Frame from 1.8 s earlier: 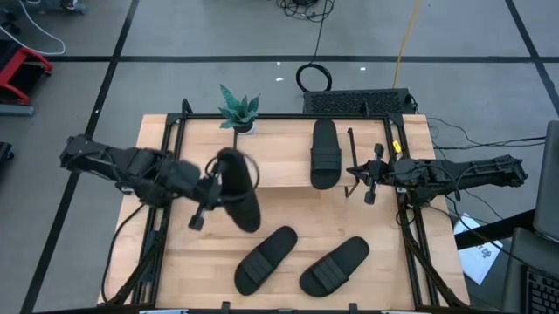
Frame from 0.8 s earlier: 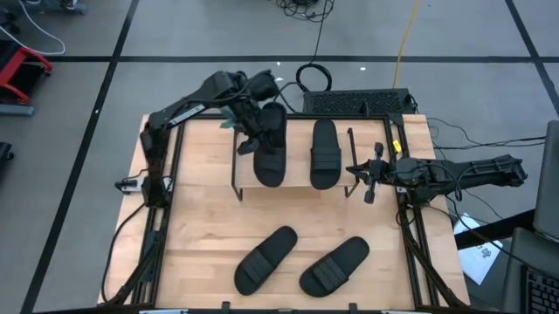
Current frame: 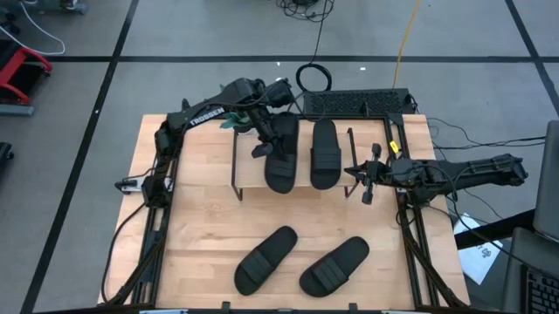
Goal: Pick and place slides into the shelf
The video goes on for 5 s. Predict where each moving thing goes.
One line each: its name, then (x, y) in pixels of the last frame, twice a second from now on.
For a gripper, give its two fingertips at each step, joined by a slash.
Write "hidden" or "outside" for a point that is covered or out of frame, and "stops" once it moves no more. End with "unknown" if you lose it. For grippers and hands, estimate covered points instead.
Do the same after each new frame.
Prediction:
robot's left gripper: (285, 159)/(285, 159) (287, 161)/(287, 161) (287, 153)/(286, 155) (287, 147)/(285, 158) (285, 139)/(280, 157) (272, 160)/(270, 167) (261, 174)/(261, 174) (265, 173)/(265, 173) (266, 174)/(266, 174) (275, 195)/(275, 195) (264, 209)/(264, 209)
robot's right gripper: (344, 170)/(344, 170) (344, 170)/(344, 170) (344, 170)/(344, 170) (344, 170)/(344, 170) (343, 172)/(343, 172) (342, 173)/(342, 173) (345, 185)/(345, 185) (345, 185)/(345, 185) (345, 185)/(345, 185) (345, 186)/(345, 186) (349, 194)/(349, 194)

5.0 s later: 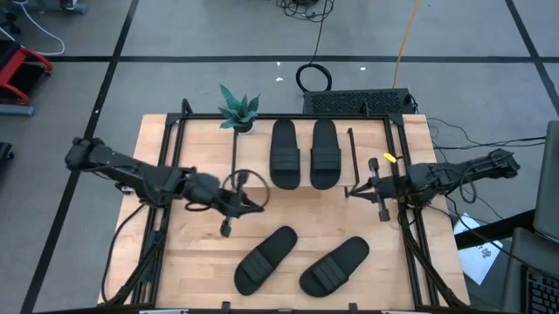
robot's left gripper: (264, 209)/(264, 209) (242, 199)/(242, 199) (240, 199)/(240, 199) (240, 192)/(240, 192) stops
robot's right gripper: (349, 194)/(349, 194) (356, 193)/(356, 193) (354, 195)/(354, 195) (354, 194)/(354, 194) (357, 209)/(357, 209) (361, 240)/(356, 234) (360, 264)/(351, 248) (350, 280)/(345, 265) (336, 278)/(334, 265) (330, 272)/(329, 261) (335, 281)/(334, 280)

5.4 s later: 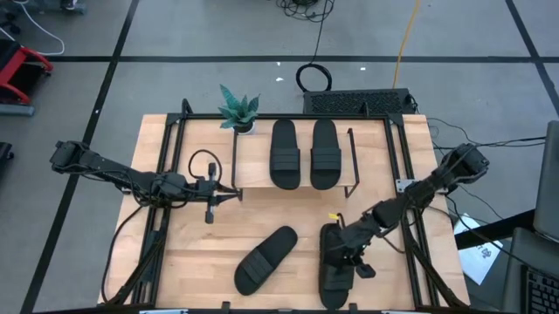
black slide sandal: (335, 266) (332, 261) (330, 256) stops
robot's left gripper: (240, 193)/(240, 195) (240, 194)/(240, 196) (240, 194)/(240, 196) (240, 194)/(240, 196) (240, 195)/(240, 197) (240, 195)/(240, 197) (239, 199)/(239, 201) (238, 202)/(238, 204) (239, 202)/(238, 204) (240, 200)/(239, 202) (253, 212)/(253, 212)
robot's right gripper: (337, 274)/(337, 274) (331, 261)/(331, 261) (326, 259)/(322, 251) (330, 260)/(323, 248) (342, 272)/(340, 264) (325, 276)/(324, 268) (323, 293)/(323, 275) (321, 293)/(324, 288) (318, 287)/(319, 286) (320, 283)/(320, 283) (345, 231)/(345, 231)

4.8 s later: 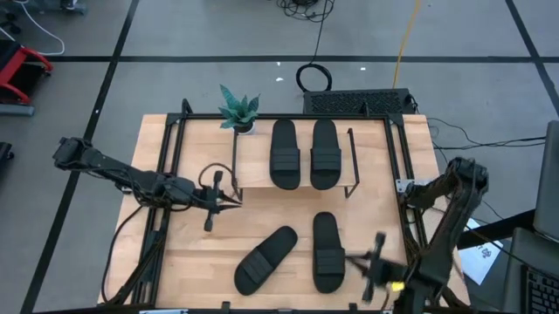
black slide sandal: (328, 252) (328, 252) (328, 252) (328, 252) (328, 252) (329, 251) (329, 249) (330, 247) (326, 241) (328, 222) (326, 206)
robot's left gripper: (242, 205)/(242, 206) (274, 223)/(274, 224) (303, 249)/(303, 250) (326, 261)/(326, 262) (326, 272)/(322, 286) (329, 261)/(326, 284) (329, 247)/(327, 267) (326, 246)/(324, 258) (323, 247)/(323, 248) (326, 228)/(326, 228) (325, 208)/(325, 209)
robot's right gripper: (341, 255)/(341, 255) (350, 239)/(350, 239) (360, 240)/(360, 240) (365, 251)/(365, 251) (376, 259)/(376, 259) stops

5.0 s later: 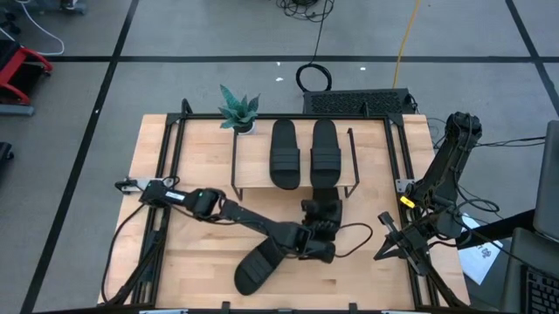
black slide sandal: (326, 206) (326, 201) (326, 204) (324, 214) (323, 210) (323, 209) (322, 209) (323, 203) (324, 196) (325, 189) (325, 187)
robot's left gripper: (325, 208)/(325, 209) (325, 200)/(325, 200) (323, 205)/(326, 216) (324, 208)/(329, 228) (322, 210)/(326, 227) (323, 212)/(326, 235) (327, 253)/(325, 264) (320, 250)/(320, 250) (322, 237)/(322, 237) (323, 224)/(323, 224) (323, 237)/(323, 237)

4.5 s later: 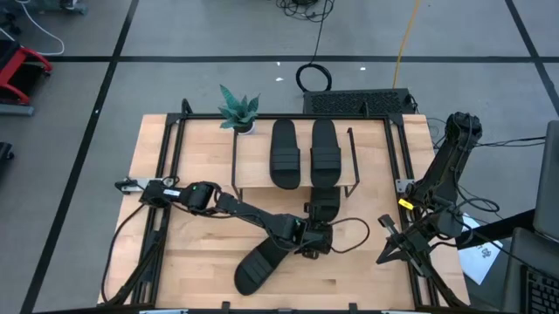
robot's left gripper: (323, 224)/(323, 224) (323, 237)/(323, 237) (301, 259)/(301, 259) (331, 230)/(331, 230) (276, 168)/(276, 168) (232, 175)/(232, 175) (221, 185)/(221, 185) (226, 200)/(226, 200) (226, 200)/(226, 200) (226, 191)/(226, 192) (226, 191)/(226, 192)
robot's right gripper: (378, 263)/(378, 263) (377, 263)/(377, 263) (377, 264)/(377, 264) (377, 264)/(377, 264) (376, 264)/(376, 264) (371, 256)/(371, 256) (364, 244)/(364, 244) (363, 244)/(363, 244) (356, 242)/(356, 242) (345, 255)/(342, 247) (317, 266)/(313, 250)

